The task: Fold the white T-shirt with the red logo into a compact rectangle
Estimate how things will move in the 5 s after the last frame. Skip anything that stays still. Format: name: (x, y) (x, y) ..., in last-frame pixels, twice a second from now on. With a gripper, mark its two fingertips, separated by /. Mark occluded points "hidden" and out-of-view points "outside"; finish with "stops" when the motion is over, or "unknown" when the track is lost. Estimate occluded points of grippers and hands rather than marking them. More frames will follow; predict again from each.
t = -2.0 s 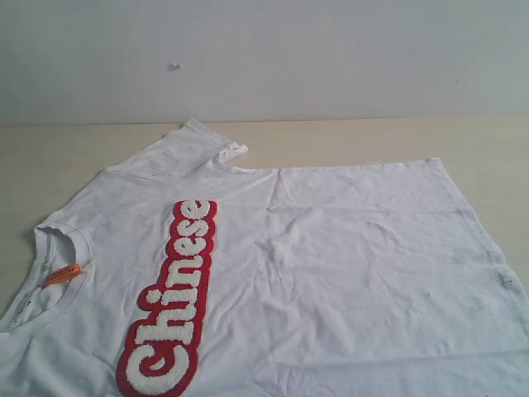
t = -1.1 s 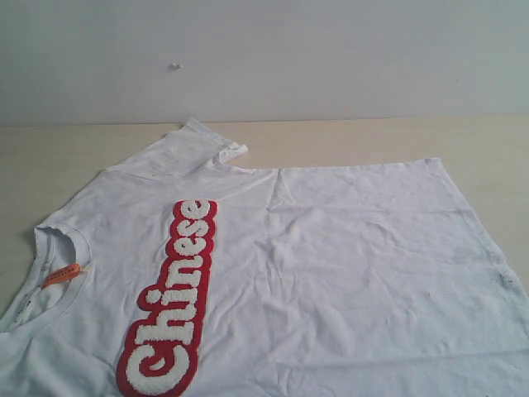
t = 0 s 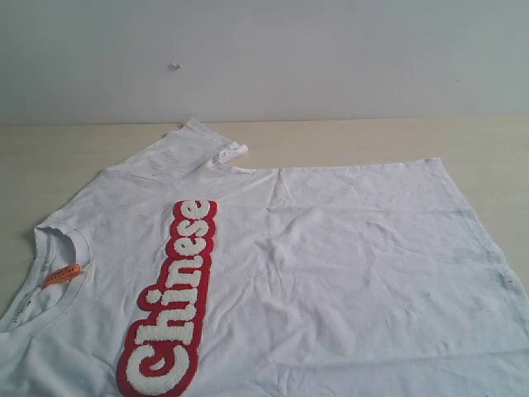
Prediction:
robot's left gripper: outside outside (48, 193)/(49, 193) (62, 224)/(63, 226) (54, 153)/(92, 213) (57, 180)/(49, 257) (41, 233)/(3, 303) (57, 250)/(24, 317) (47, 253)/(13, 319) (50, 259)/(13, 325) (51, 262)/(14, 328)
robot's right gripper: outside outside (515, 116)/(516, 116) (462, 175)/(462, 175) (434, 188)/(458, 178) (432, 190)/(456, 181) stops

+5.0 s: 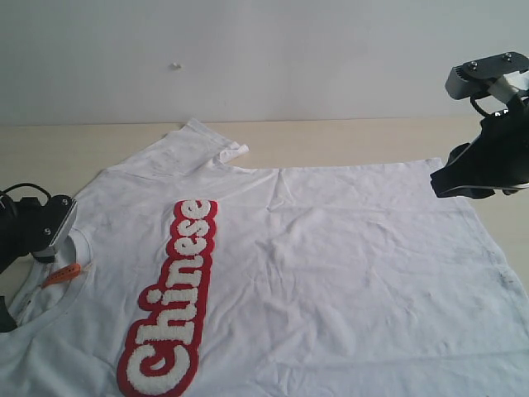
robot's right gripper: (432, 192)/(455, 183) (432, 192)/(455, 183) (432, 192)/(456, 182) (435, 198)/(473, 182) (429, 196)/(483, 174) (430, 219)/(468, 179) (497, 290)/(501, 230) (515, 286)/(494, 226) (516, 281)/(491, 231) (502, 291)/(477, 243) (501, 287)/(474, 238)

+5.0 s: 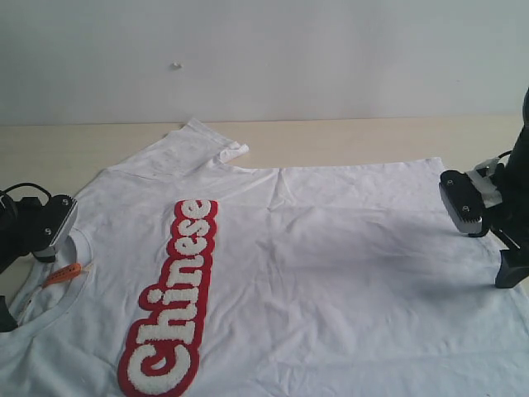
robot's left gripper: (52, 262)/(15, 328) (52, 262)/(15, 328) (52, 262)/(15, 328) (52, 262)/(15, 328) (52, 262)/(15, 328) (52, 262)/(15, 328) (52, 262)/(15, 328) (47, 272)/(22, 317) (38, 292)/(35, 296) stops

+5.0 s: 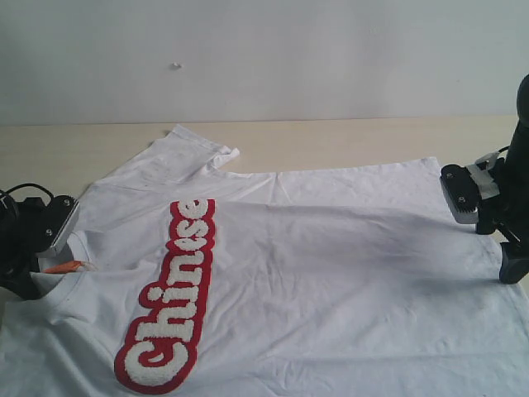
robot's right gripper: (507, 284)/(483, 238) (507, 284)/(483, 238) (507, 284)/(483, 238) (507, 284)/(483, 238) (506, 283)/(483, 237) (492, 257)/(491, 255) (489, 253)/(488, 251) (486, 248)/(486, 246) (481, 245)/(480, 243) stops

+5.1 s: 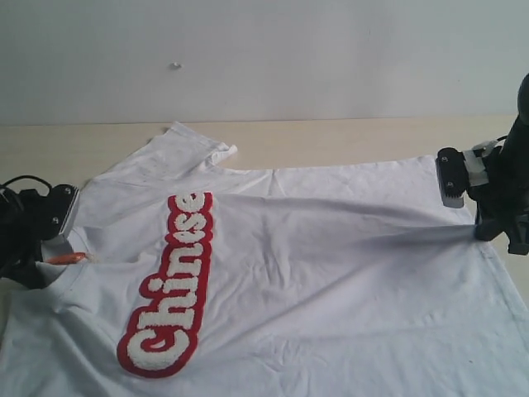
white T-shirt with red logo: (257, 275) (227, 252) (214, 177) (207, 148) (209, 186) (211, 220) (210, 226) (208, 232) (207, 238) (188, 261) (189, 261)
robot's left gripper: (43, 280)/(41, 284) (13, 137)/(15, 141) outside outside outside outside/(22, 125) (38, 159)/(38, 160) (100, 282)/(100, 282) (79, 349)/(79, 349) (60, 332)/(60, 332) (77, 222)/(78, 222)
robot's right gripper: (481, 238)/(480, 236) (487, 168)/(487, 166) (496, 85)/(497, 83) (523, 57)/(523, 54) (465, 179)/(466, 178) (436, 101)/(464, 81) (421, 150)/(421, 150) (413, 198)/(414, 198) (415, 185)/(416, 185) (420, 175)/(421, 175) (395, 243)/(395, 243)

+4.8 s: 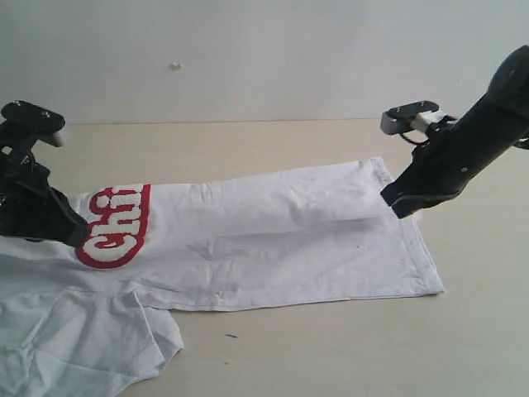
white T-shirt with red logo: (188, 261) (189, 261) (189, 262) (189, 262) (184, 258) (187, 250) (187, 251) (186, 251) (185, 263) (191, 297) (195, 298)
robot's left gripper: (82, 228)/(83, 229) (72, 266)/(73, 266) (64, 254)/(65, 255) (56, 195)/(56, 195) (56, 195)/(56, 195) (52, 187)/(53, 187) (111, 213)/(111, 213) (115, 214)/(116, 215) (117, 212)/(117, 212) (193, 235)/(193, 236) (319, 314)/(320, 315)
robot's right gripper: (395, 214)/(395, 214) (402, 247)/(402, 247) (407, 248)/(409, 247) (397, 253)/(419, 252) (400, 183)/(401, 183) (400, 156)/(410, 150) (399, 172)/(420, 164) (413, 217)/(423, 214) (420, 258)/(421, 257) (450, 348)/(450, 348) (453, 238)/(481, 221)

